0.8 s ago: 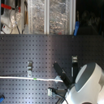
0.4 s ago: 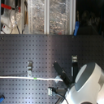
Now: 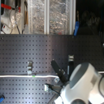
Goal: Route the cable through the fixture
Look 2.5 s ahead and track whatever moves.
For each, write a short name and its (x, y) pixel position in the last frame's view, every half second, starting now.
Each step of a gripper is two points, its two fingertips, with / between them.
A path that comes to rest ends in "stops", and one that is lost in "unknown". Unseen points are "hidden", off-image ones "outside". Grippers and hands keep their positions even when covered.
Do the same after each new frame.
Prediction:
white cable with green tape: (50, 76) (49, 74) (48, 74) (48, 73) (46, 71) (45, 69)
robot's right gripper: (65, 82)/(65, 81) (61, 81)/(61, 80) (60, 78)/(61, 77) (59, 76)/(60, 75) (58, 74)/(58, 73) (56, 71)/(57, 70)

